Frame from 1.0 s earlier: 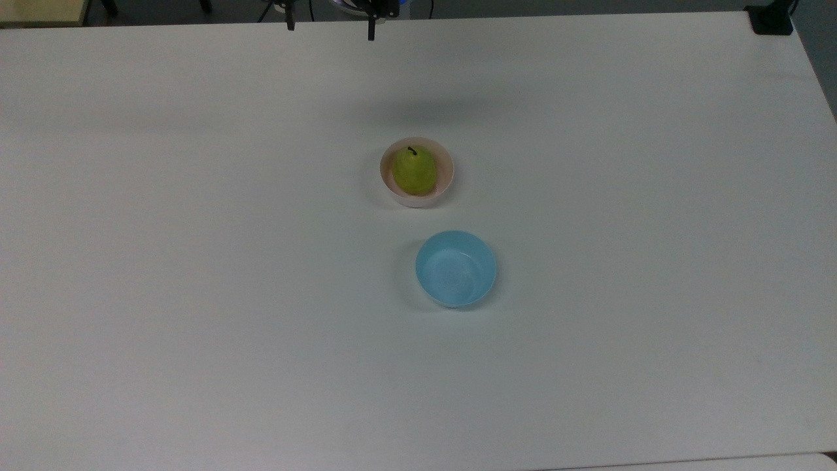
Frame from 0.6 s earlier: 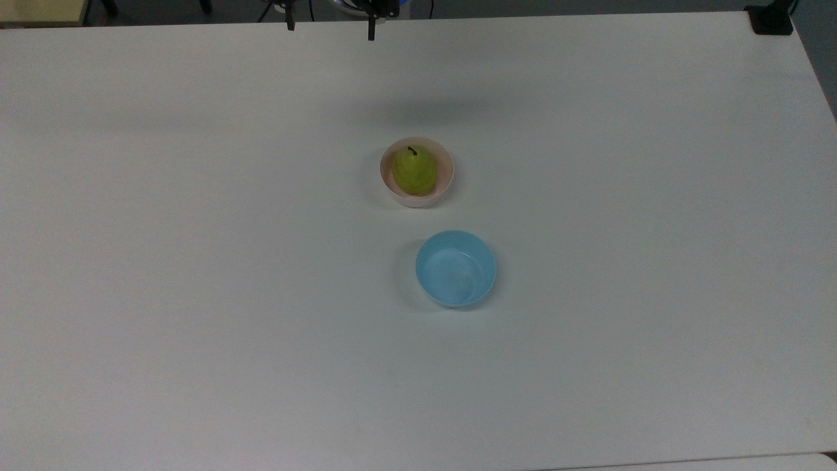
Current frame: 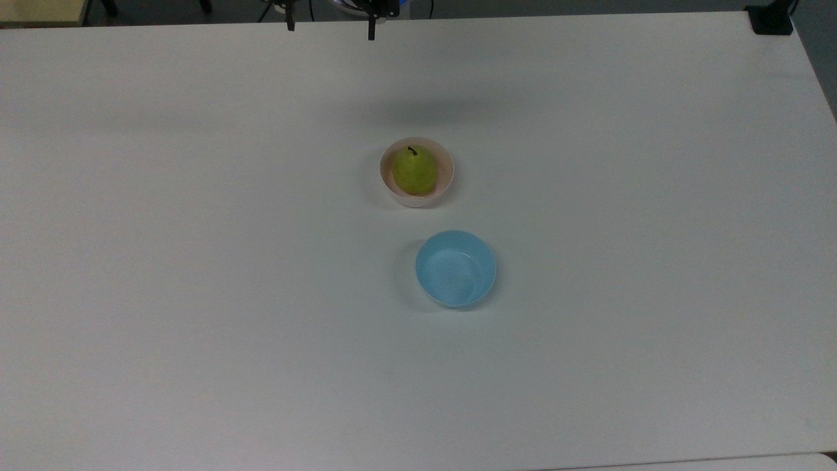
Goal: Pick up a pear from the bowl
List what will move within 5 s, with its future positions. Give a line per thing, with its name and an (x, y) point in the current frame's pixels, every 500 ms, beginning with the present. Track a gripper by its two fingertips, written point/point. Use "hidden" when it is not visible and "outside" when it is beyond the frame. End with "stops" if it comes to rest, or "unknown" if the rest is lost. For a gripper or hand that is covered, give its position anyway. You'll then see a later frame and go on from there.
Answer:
green pear: (415, 170) (415, 170) (415, 170) (415, 170) (415, 170) (416, 170) (418, 170) (422, 158) (389, 136) (294, 143) (257, 168)
black two-finger gripper: (292, 30)/(371, 39) (288, 36)/(368, 39) (301, 70)/(373, 68) (336, 113)/(402, 106) (371, 151)/(430, 143) (386, 165)/(435, 156) (400, 174)/(437, 166) (404, 161)/(442, 153) (368, 137)/(410, 132) (272, 143)/(315, 143) (234, 167)/(277, 168)

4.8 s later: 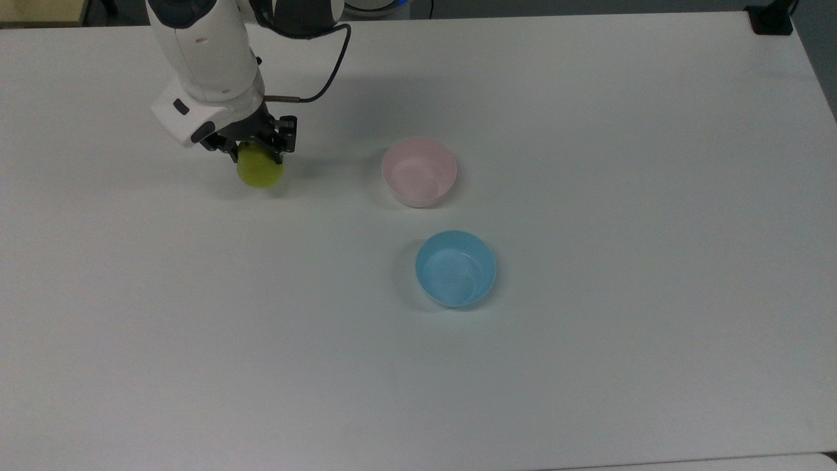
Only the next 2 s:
green pear: (259, 162) (254, 178) stops
black two-finger gripper: (237, 162)/(280, 164) (229, 173)/(273, 175) (222, 158)/(285, 159) (264, 111)/(336, 115) (301, 58)/(379, 64)

